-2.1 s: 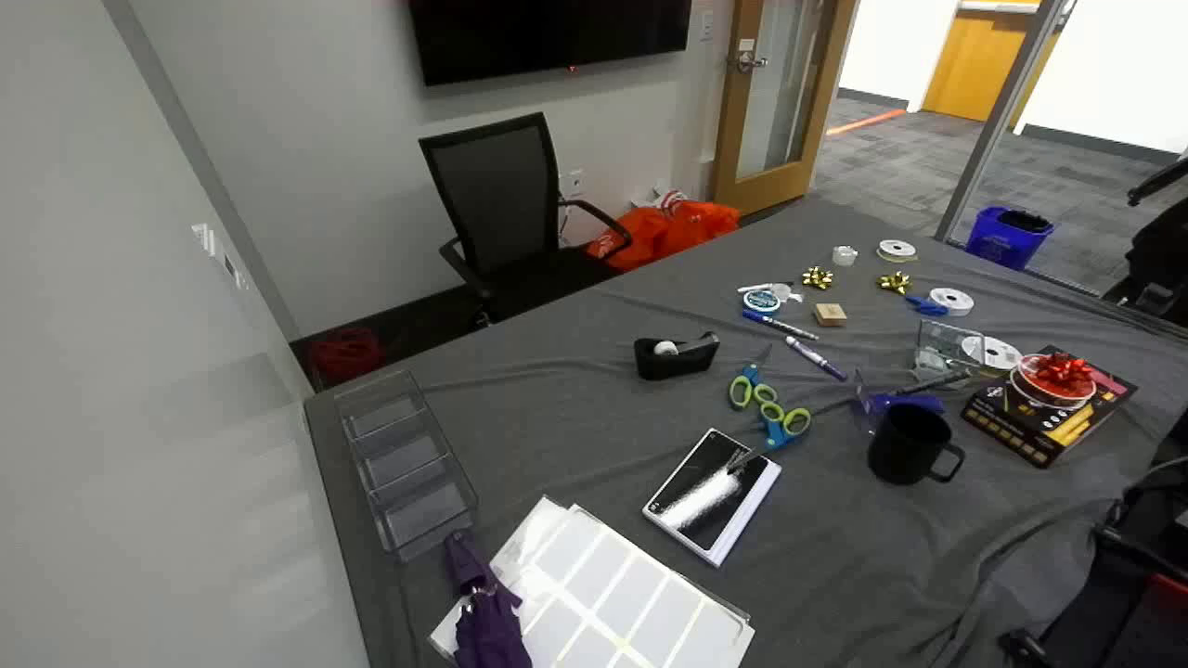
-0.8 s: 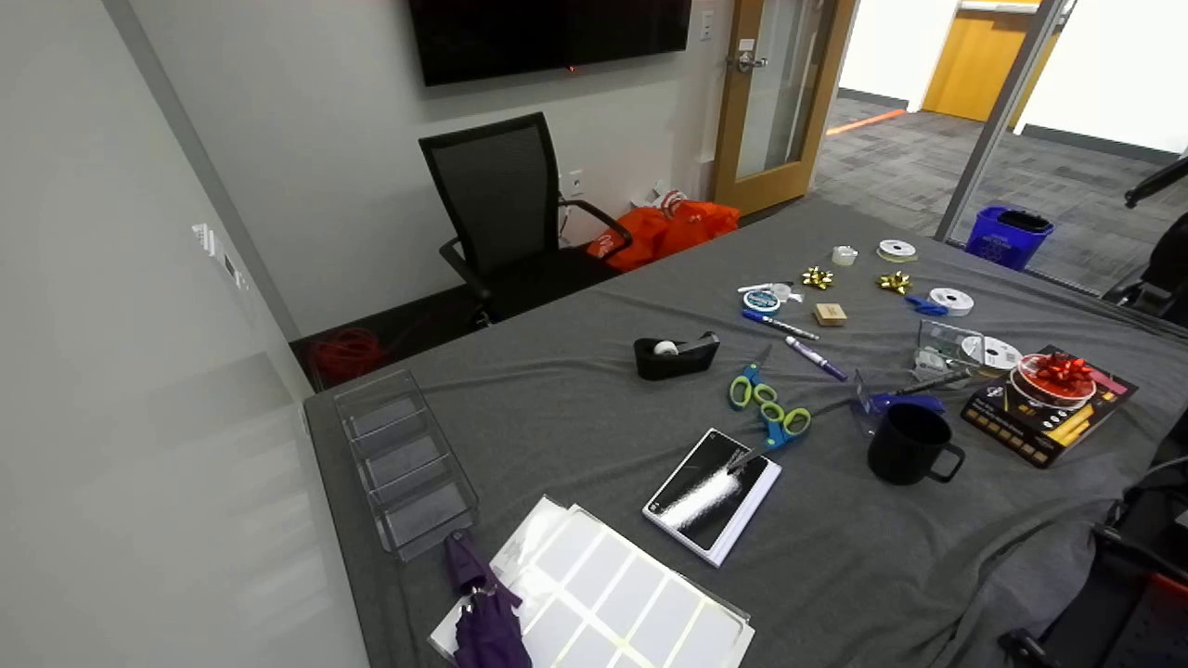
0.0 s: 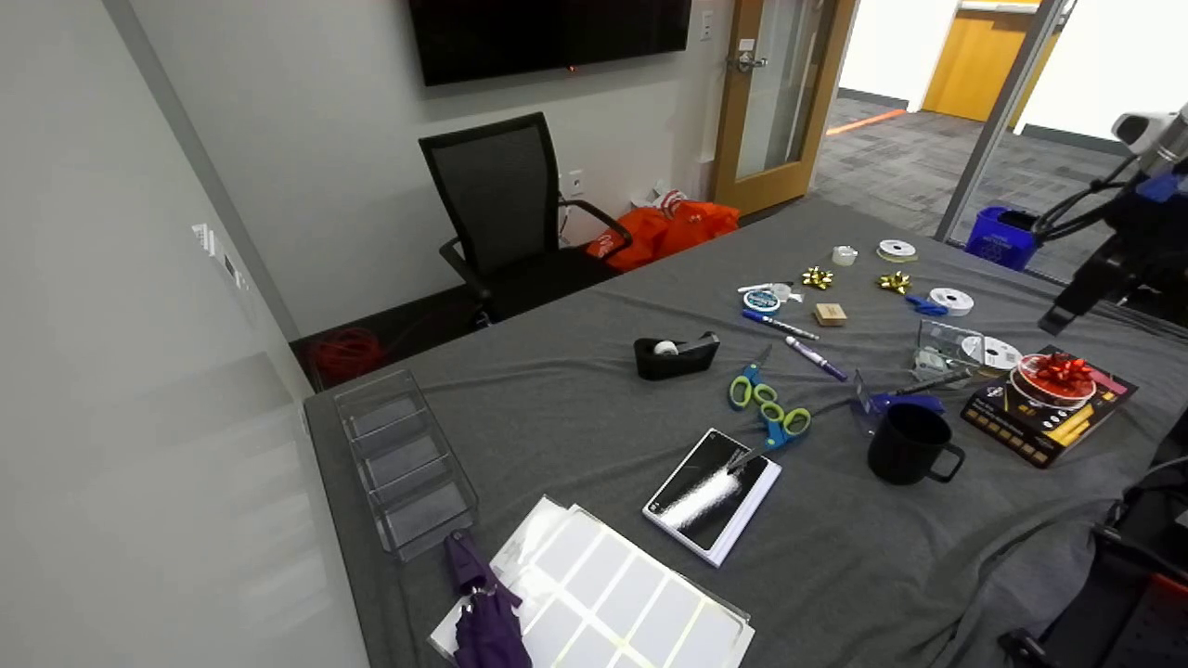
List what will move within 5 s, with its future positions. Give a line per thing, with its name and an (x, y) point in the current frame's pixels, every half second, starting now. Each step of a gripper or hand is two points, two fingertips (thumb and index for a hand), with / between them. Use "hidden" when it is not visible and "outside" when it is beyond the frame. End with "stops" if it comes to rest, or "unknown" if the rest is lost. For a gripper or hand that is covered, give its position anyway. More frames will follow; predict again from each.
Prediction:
gripper: (1080, 291)/(1051, 324) (1064, 318)/(1049, 341) (1070, 323)/(1055, 346) (1026, 347)/(1015, 375) (996, 397)/(992, 424) (971, 422)/(966, 452) (960, 442)/(954, 477) (953, 452)/(945, 489) (941, 462)/(933, 489) (939, 472)/(937, 479) (937, 470)/(934, 476)

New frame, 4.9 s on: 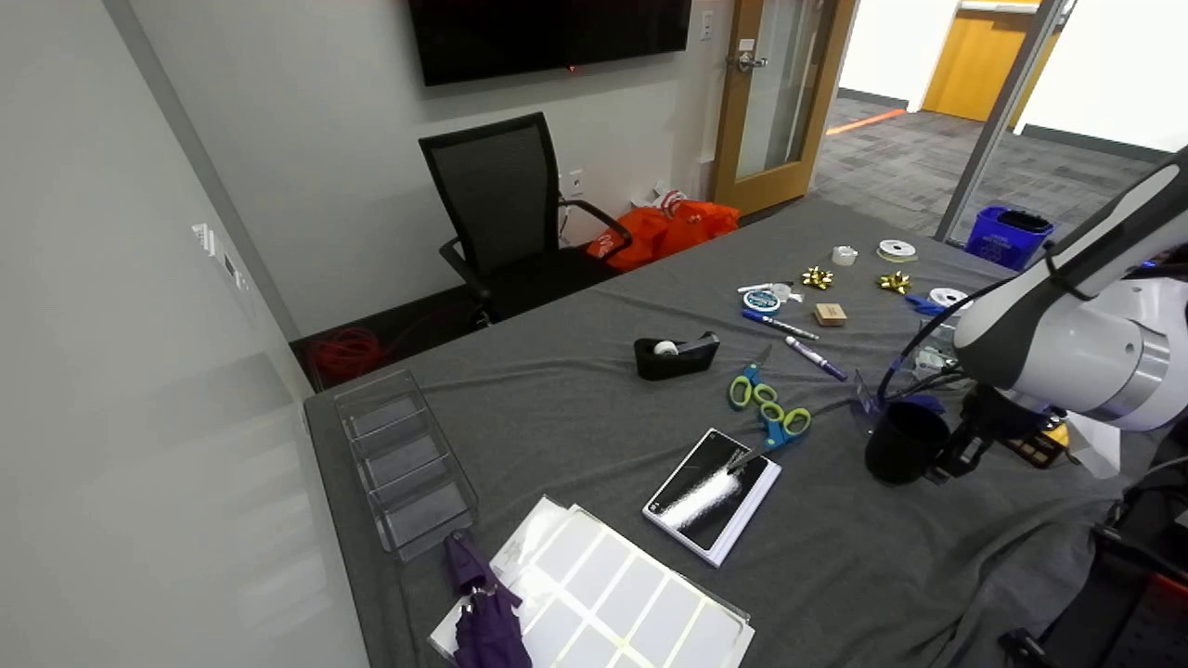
black mug: (908, 443) (883, 426) (852, 416) (818, 395) (813, 371) (805, 397) (779, 432) (743, 444) (712, 453) stops
human hand: outside outside (1110, 182)/(1082, 202) (1127, 160)/(1101, 186) outside outside (1173, 186)/(1163, 209) (1151, 199)/(1127, 226) outside outside outside
gripper: (938, 471)/(936, 477) (909, 456)/(905, 461) (872, 445)/(866, 449) (834, 424)/(825, 427) (830, 402)/(821, 404) (825, 422)/(816, 424) (795, 472)/(785, 474) (754, 481)/(743, 483) (719, 490)/(709, 492) (716, 491)/(699, 494) (739, 487)/(692, 500)

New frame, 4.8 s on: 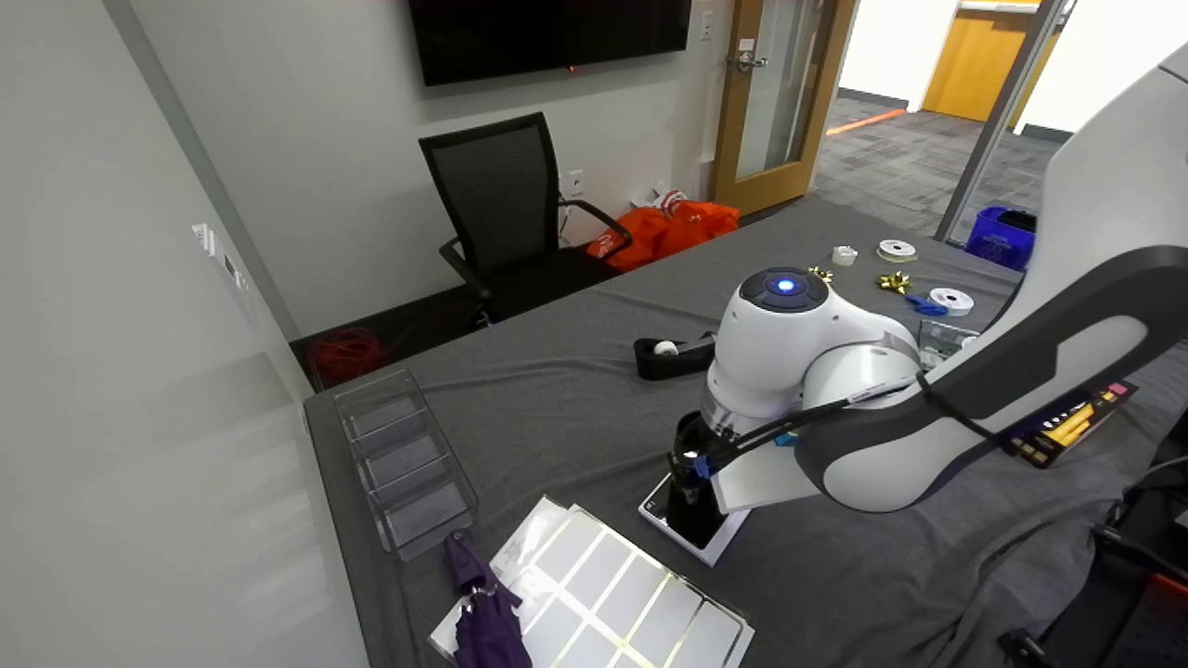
gripper: (726, 488)/(691, 496) (766, 486)/(711, 510) (793, 473)/(746, 505) (835, 447)/(787, 470) (843, 434)/(786, 439) (835, 416)/(775, 405) (835, 417)/(774, 405) (830, 415)/(770, 394) (841, 423)/(784, 399) (820, 450)/(765, 421) (805, 450)/(756, 419)

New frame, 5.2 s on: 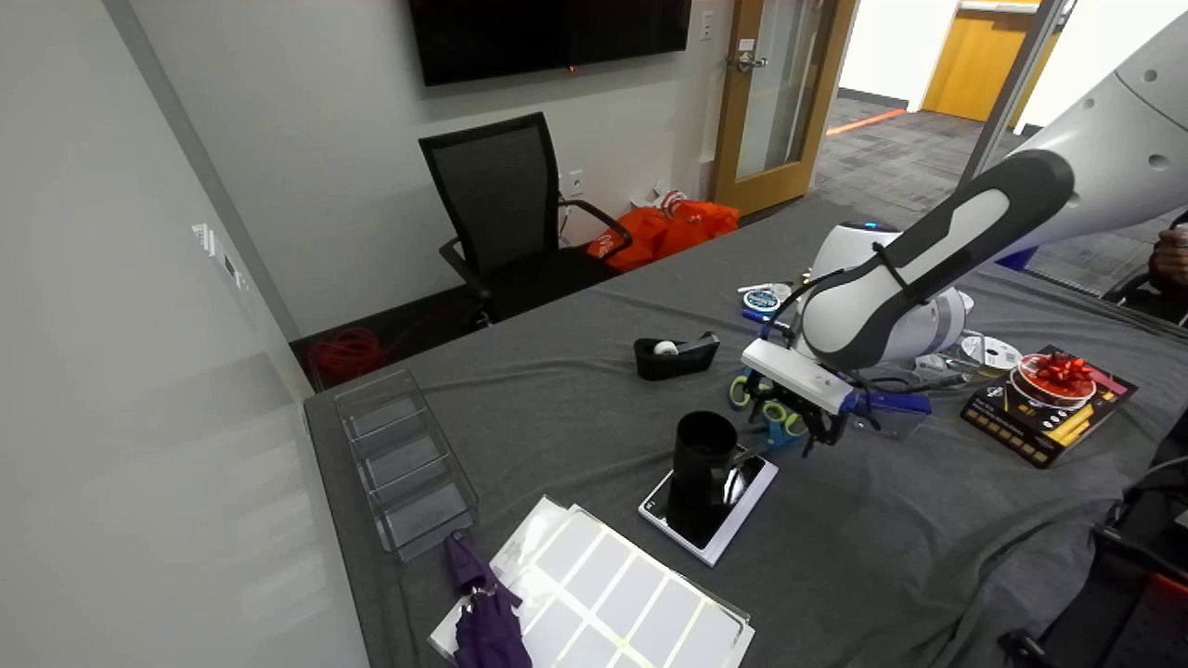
blue and green scissors: (776, 434) (776, 434) (774, 433) (772, 429) (772, 426) (774, 409) (775, 387) (776, 365) (755, 346) (733, 330) (730, 338)
gripper: (805, 451)/(755, 420) (802, 454)/(755, 423) (788, 448)/(761, 430) (779, 444)/(766, 435) (778, 444)/(766, 435) (781, 424)/(767, 416) (787, 396)/(772, 389) (784, 372)/(769, 365) (761, 356)/(744, 350) (736, 347)/(720, 339) (739, 363)/(724, 356)

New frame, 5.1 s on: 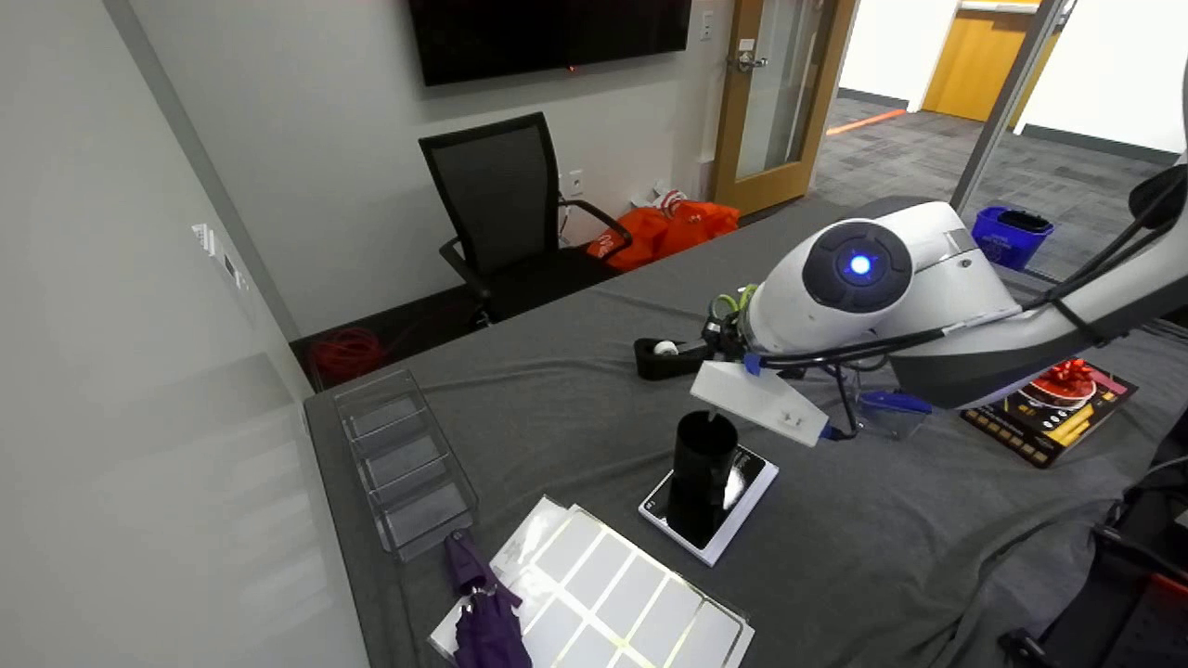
blue and green scissors: (730, 340) (723, 352) (713, 349) (714, 344) (713, 343) (703, 327) (694, 317) (696, 332) (702, 355) (708, 379) (700, 398)
gripper: (741, 365)/(726, 359) (733, 384)/(718, 378) (721, 382)/(706, 376) (724, 376)/(709, 371) (725, 376)/(710, 372) (713, 359)/(698, 354) (705, 351)/(690, 350) (710, 355)/(695, 357) (720, 379)/(705, 383) (726, 396)/(712, 401) (716, 420)/(701, 426)

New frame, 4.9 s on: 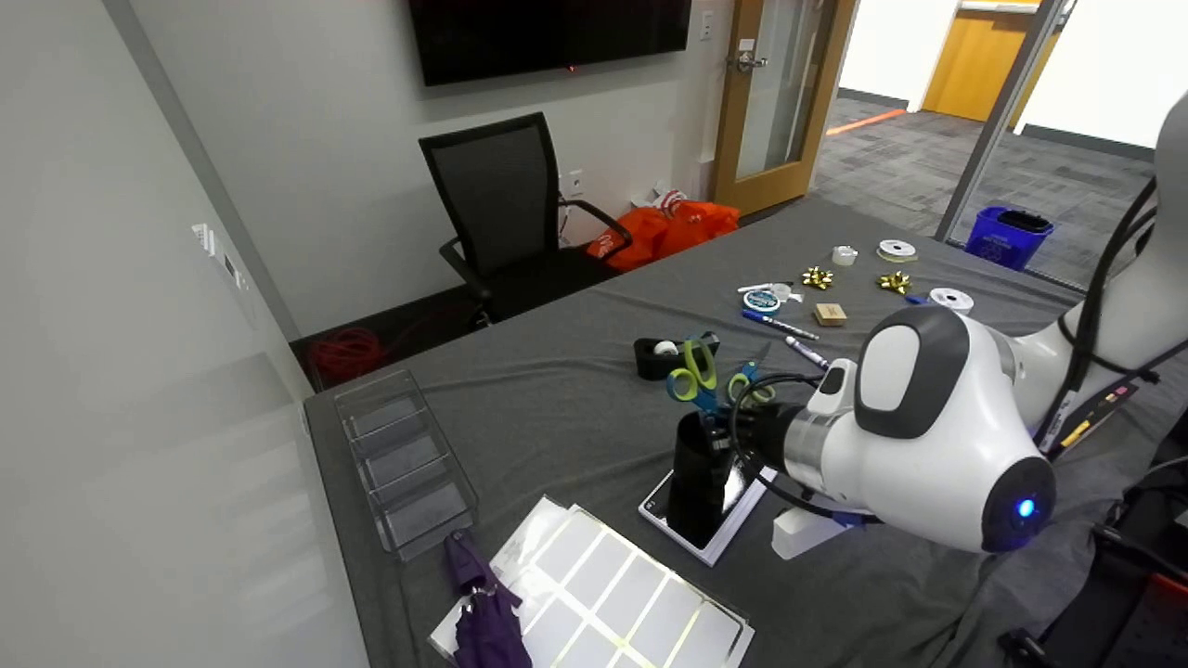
gripper: (718, 419)/(703, 424) (713, 427)/(694, 435) (724, 427)/(691, 442) (729, 432)/(698, 447) (708, 436)/(702, 439) (730, 439)/(729, 439) (788, 418)/(788, 418) (795, 404)/(795, 404) (780, 335)/(780, 335) (787, 310)/(776, 297) (797, 320)/(776, 295)

